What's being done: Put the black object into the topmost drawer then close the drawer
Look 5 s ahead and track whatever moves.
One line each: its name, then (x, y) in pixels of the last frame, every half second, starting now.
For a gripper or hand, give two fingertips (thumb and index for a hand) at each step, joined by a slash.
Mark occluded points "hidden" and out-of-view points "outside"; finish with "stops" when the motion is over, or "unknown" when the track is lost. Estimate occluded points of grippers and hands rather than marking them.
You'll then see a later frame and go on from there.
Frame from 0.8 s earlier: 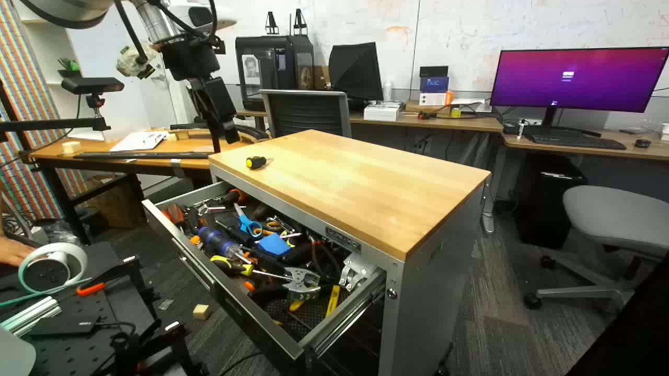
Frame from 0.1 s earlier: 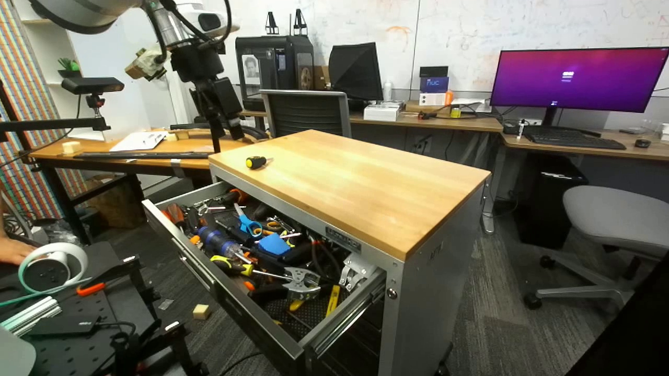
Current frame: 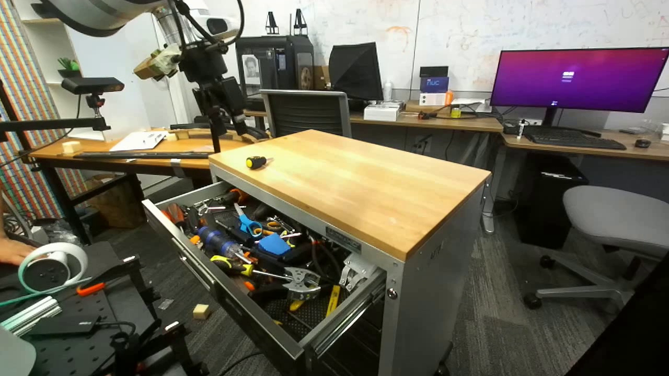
black and yellow stubby screwdriver: (257, 162) (257, 162) (257, 162) (247, 163) (220, 176) (207, 199) (205, 208) (205, 208) (205, 208) (205, 208) (219, 203)
gripper: (244, 134)/(224, 135) (255, 144)/(232, 144) (274, 159)/(256, 159) (265, 164)/(258, 163) (236, 173)/(229, 171) (219, 196)/(203, 192) (184, 214)/(159, 203) (161, 235)/(141, 222) (169, 227)/(149, 218) (158, 239)/(146, 231) (179, 236)/(177, 235)

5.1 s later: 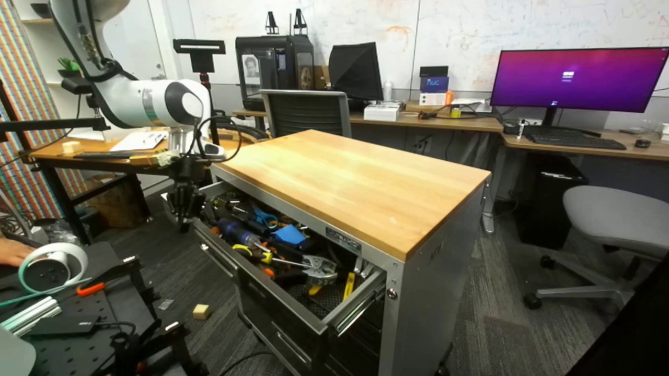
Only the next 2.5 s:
black metal tool drawer: (275, 252) (292, 243) (295, 241) stops
human hand: (21, 264)/(40, 254) (21, 264)/(40, 254) (21, 264)/(40, 254) (21, 264)/(40, 254) (19, 266)/(37, 256) (9, 274)/(23, 265)
gripper: (185, 233)/(184, 233) (223, 214)/(221, 214) (238, 205)/(237, 206) (239, 199)/(233, 201) (238, 164)/(222, 171) (225, 109)/(205, 122)

